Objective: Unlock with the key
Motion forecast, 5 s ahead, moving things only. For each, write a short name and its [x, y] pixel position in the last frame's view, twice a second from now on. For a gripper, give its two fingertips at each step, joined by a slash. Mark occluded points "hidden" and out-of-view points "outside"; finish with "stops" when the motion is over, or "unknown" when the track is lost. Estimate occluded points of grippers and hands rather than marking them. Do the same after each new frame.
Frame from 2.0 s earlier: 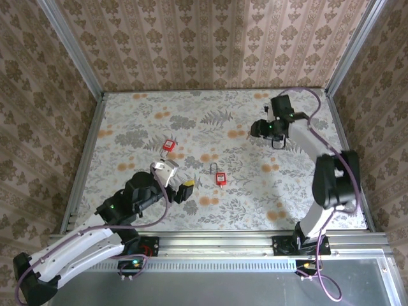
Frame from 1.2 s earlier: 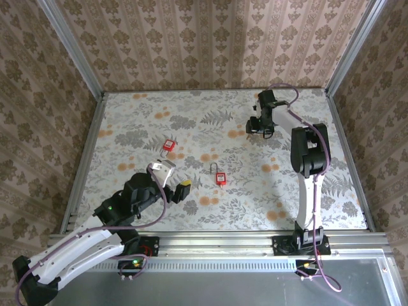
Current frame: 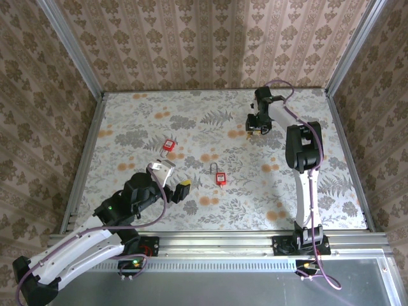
small metal key: [249, 135] [249, 135] [249, 135] [248, 135] [248, 133] [247, 131] [244, 126] [242, 125] [242, 127] [240, 136] [227, 145]
robot's left gripper: [168, 167]/[188, 180] [168, 167]/[188, 180] [168, 167]/[188, 181] [169, 168]/[189, 181] [169, 168]/[189, 181] [169, 168]/[189, 182] [169, 169]/[189, 182] [169, 169]/[189, 182] [169, 169]/[189, 182] [180, 168]/[199, 178] [202, 163]/[215, 161]
robot's right gripper: [249, 130]/[255, 130] [247, 130]/[255, 129] [248, 129]/[257, 128] [252, 130]/[256, 129] [253, 132]/[254, 132] [245, 129]/[253, 131] [242, 121]/[250, 125] [243, 123]/[249, 125] [247, 125]/[247, 125] [250, 138]/[250, 138] [239, 137]/[239, 137]

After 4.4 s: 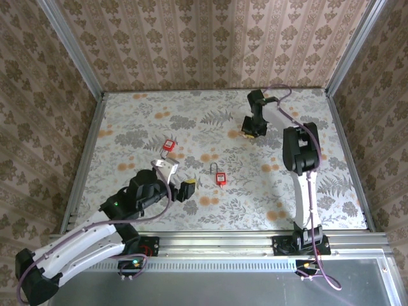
small metal key: [242, 134] [230, 143] [217, 152] [207, 159] [203, 164] [199, 170] [198, 171] [198, 171] [197, 170] [196, 169] [197, 162]
robot's left gripper: [175, 169]/[194, 180] [198, 165]/[214, 166] [201, 169]/[207, 158] [202, 173]/[204, 157] [208, 171]/[206, 155] [208, 167]/[205, 153] [202, 162]/[200, 152] [198, 162]/[197, 154] [197, 161]/[197, 158] [197, 163]/[197, 162] [198, 144]/[198, 144]
robot's right gripper: [249, 135]/[249, 135] [244, 134]/[244, 134] [221, 151]/[221, 151] [207, 158]/[208, 158] [205, 159]/[206, 159] [198, 168]/[198, 168] [199, 169]/[199, 169] [201, 169]/[201, 169] [202, 169]/[203, 169] [202, 168]/[206, 167] [207, 162]/[214, 163]

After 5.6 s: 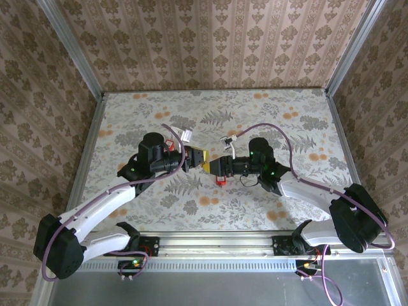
small metal key: [206, 162] [206, 164] [206, 164] [206, 165] [205, 165] [204, 165] [205, 165] [213, 167] [223, 171] [225, 172] [228, 172]
robot's left gripper: [208, 153]/[208, 153] [210, 156]/[210, 156] [210, 156]/[211, 156] [210, 155]/[210, 156] [209, 157]/[210, 157] [210, 156]/[210, 157] [196, 151]/[202, 151] [163, 151]/[181, 147] [156, 149]/[175, 152] [160, 147]/[174, 152] [162, 147]/[172, 150]
robot's right gripper: [203, 167]/[206, 166] [203, 170]/[205, 169] [203, 170]/[204, 170] [203, 170]/[204, 169] [204, 169]/[205, 168] [204, 166]/[205, 166] [205, 166]/[205, 166] [219, 165]/[220, 165] [227, 170]/[227, 170] [229, 172]/[230, 172] [230, 173]/[230, 173]

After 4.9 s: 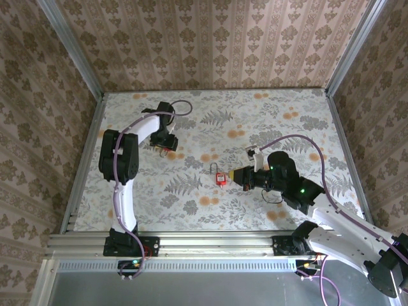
small metal key: [226, 173] [234, 166] [238, 160] [229, 160] [221, 170] [219, 170] [219, 171] [219, 171] [217, 171] [215, 174] [213, 173]
red padlock: [166, 149] [182, 148] [197, 151] [205, 163] [207, 167] [207, 167] [207, 168] [207, 169] [206, 171] [203, 173] hidden
robot's left gripper: [160, 147]/[172, 150] [166, 148]/[173, 149] [195, 150]/[200, 156] [205, 163]/[206, 172] [206, 165]/[207, 174] [206, 166]/[207, 175] [206, 167]/[207, 176] [206, 169]/[208, 178] [205, 170]/[207, 179] [204, 174]/[206, 183] [202, 171]/[204, 180]
robot's right gripper: [230, 173]/[230, 173] [234, 173]/[234, 173] [242, 158]/[242, 158] [233, 159]/[233, 159] [224, 170]/[225, 170] [223, 169]/[223, 169] [222, 169]/[222, 169] [223, 170]/[223, 170] [222, 170]/[222, 170] [219, 174]/[219, 173] [216, 171]/[216, 171]

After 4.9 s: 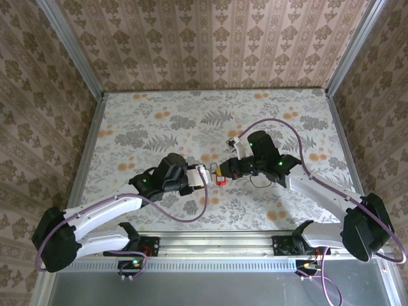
small metal key: [214, 172] [211, 174] [210, 175] hidden hidden hidden hidden [223, 168] [224, 171] stops
red padlock: hidden [201, 174] hidden hidden hidden [206, 177] [210, 172] [214, 168] [215, 171] stops
robot's left gripper: [202, 172]/[204, 180] [201, 173]/[203, 182] [200, 174]/[203, 182] [202, 180]/[204, 188] [203, 179]/[204, 188] [203, 172]/[205, 180] [206, 168]/[208, 176] [212, 166]/[215, 175] [213, 169]/[216, 178] [214, 173]/[216, 181] [216, 173]/[218, 182]
robot's right gripper: [217, 171]/[217, 171] [214, 173]/[214, 173] [213, 173]/[213, 173] [213, 180]/[213, 180] [209, 181]/[210, 181] [211, 175]/[211, 175] [213, 170]/[216, 174] [231, 163]/[239, 169] [225, 173]/[231, 172] [223, 175]/[229, 172] [223, 175]/[229, 171]

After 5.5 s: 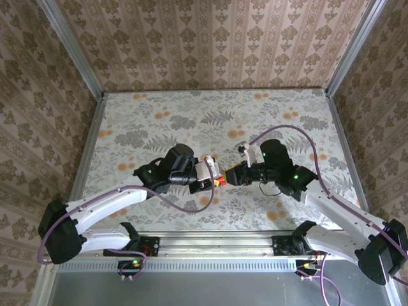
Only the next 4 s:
small metal key: [225, 170] [227, 171] [224, 172] [223, 174] [227, 180] hidden hidden hidden hidden
red padlock: [214, 175] [216, 174] [213, 174] [213, 177] [216, 183] stops
robot's left gripper: [215, 172]/[217, 181] [216, 165]/[219, 173] [212, 165]/[214, 174] [208, 175]/[209, 184] [213, 183]/[213, 192] [215, 183]/[215, 193] [216, 183]/[216, 193] [216, 178]/[216, 195] [199, 165]/[211, 187]
robot's right gripper: [222, 174]/[228, 171] [224, 171]/[232, 171] [229, 177]/[239, 168] [226, 195]/[230, 173] [222, 198]/[222, 174] [219, 196]/[220, 176] [219, 193]/[219, 180] [219, 191]/[219, 183] [222, 190]/[222, 182]

